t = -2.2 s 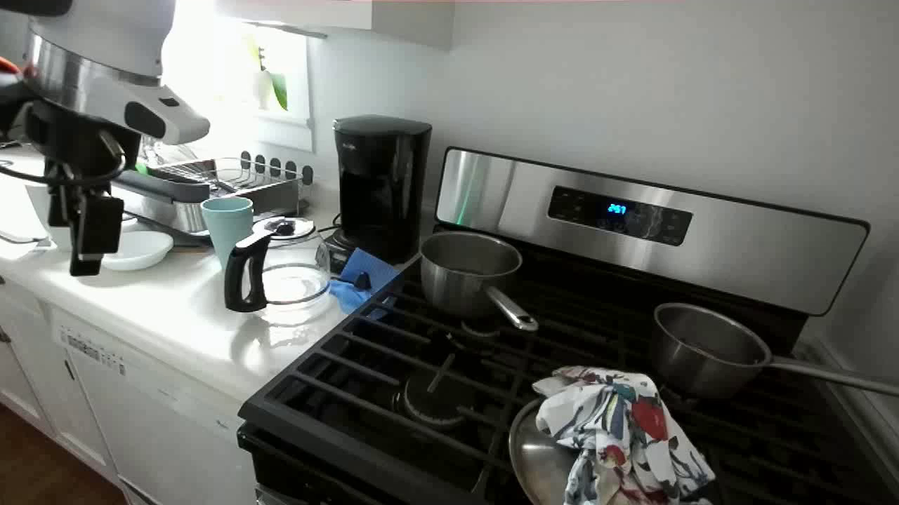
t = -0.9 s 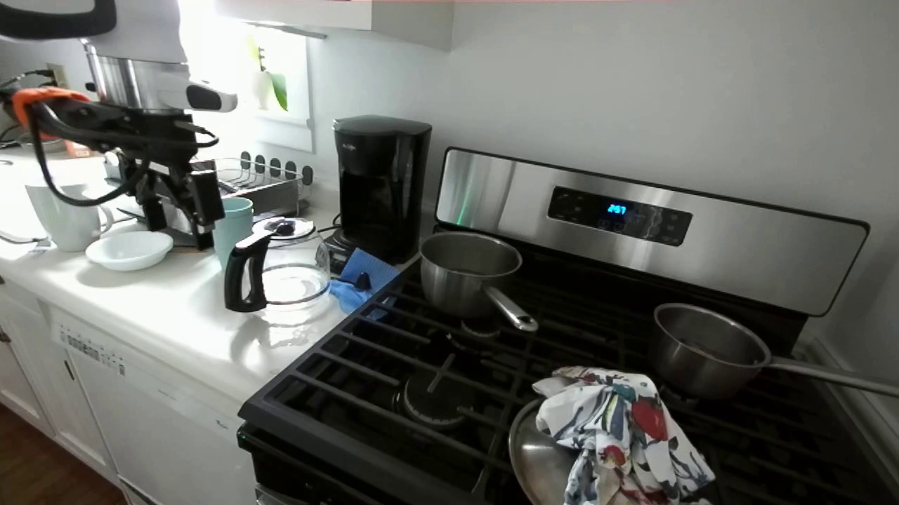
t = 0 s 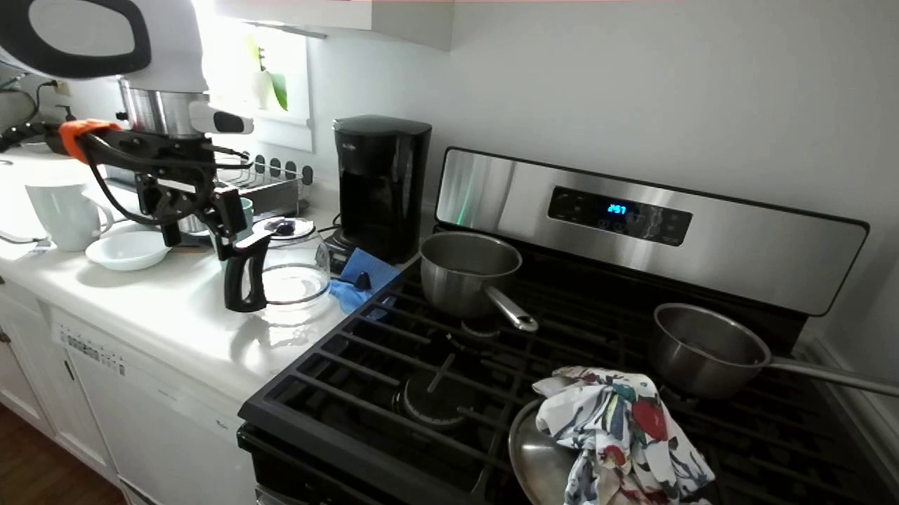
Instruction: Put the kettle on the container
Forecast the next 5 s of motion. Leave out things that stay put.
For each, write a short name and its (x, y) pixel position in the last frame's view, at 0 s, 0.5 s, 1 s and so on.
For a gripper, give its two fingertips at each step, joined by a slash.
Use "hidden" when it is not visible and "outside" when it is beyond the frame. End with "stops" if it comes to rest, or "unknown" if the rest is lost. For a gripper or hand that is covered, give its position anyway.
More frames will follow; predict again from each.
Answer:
gripper: (225, 257)/(176, 244) (241, 253)/(195, 241) (252, 261)/(207, 248) (260, 259)/(219, 246) (261, 259)/(231, 250) (261, 267)/(230, 257) (257, 272)/(234, 265) (245, 275)/(245, 275) (250, 277)/(244, 275) (253, 277)/(253, 277) (270, 268)/(270, 268)

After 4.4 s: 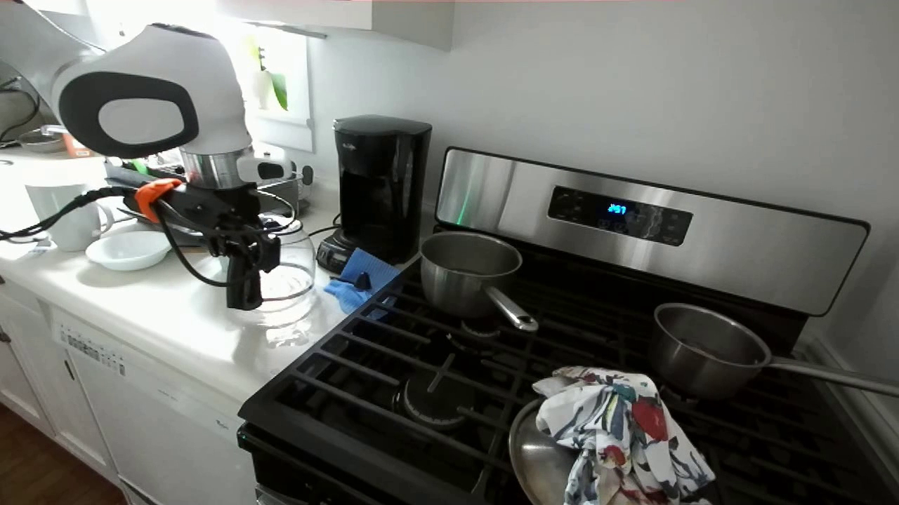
glass coffee kettle with black handle: (272, 274) (279, 273) (285, 272) (285, 272) (289, 267) (291, 265) (290, 265) (289, 264) (291, 262) (296, 258) (302, 248)
gripper: (252, 277)/(251, 277) (265, 271)/(265, 271) (279, 262)/(279, 262) (278, 265)/(277, 265) (284, 272)/(263, 266) (293, 263)/(251, 253) (287, 255)/(254, 253) (279, 255)/(261, 255) (278, 254)/(260, 254) (285, 250)/(268, 249) (291, 242)/(274, 241)

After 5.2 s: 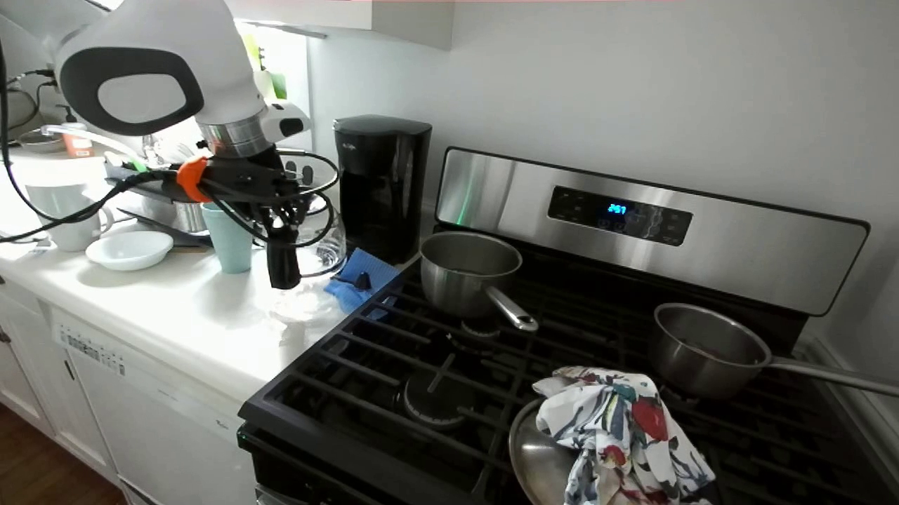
glass coffee kettle with black handle: (303, 243) (312, 231) (319, 223) (328, 223) (337, 217) (344, 214) (348, 212) (348, 212) (353, 211) (355, 210) (360, 213)
gripper: (293, 237)/(275, 236) (301, 223)/(284, 222) (308, 217)/(291, 216) (319, 218)/(303, 216) (329, 215)/(313, 213) (339, 209)/(325, 207) (339, 209)/(325, 207) (339, 209)/(325, 207) (342, 209)/(328, 206) stops

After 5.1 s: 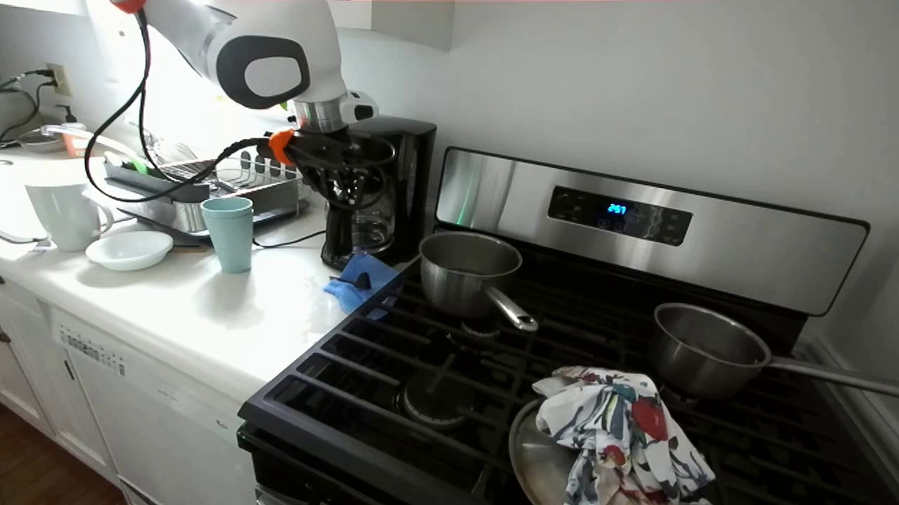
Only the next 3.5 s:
gripper: (349, 211)/(335, 208) (354, 207)/(340, 204) (360, 204)/(347, 201) (370, 200)/(341, 193) (372, 205)/(335, 194) (377, 203)/(340, 191) (372, 197)/(333, 182) (364, 189)/(321, 174)

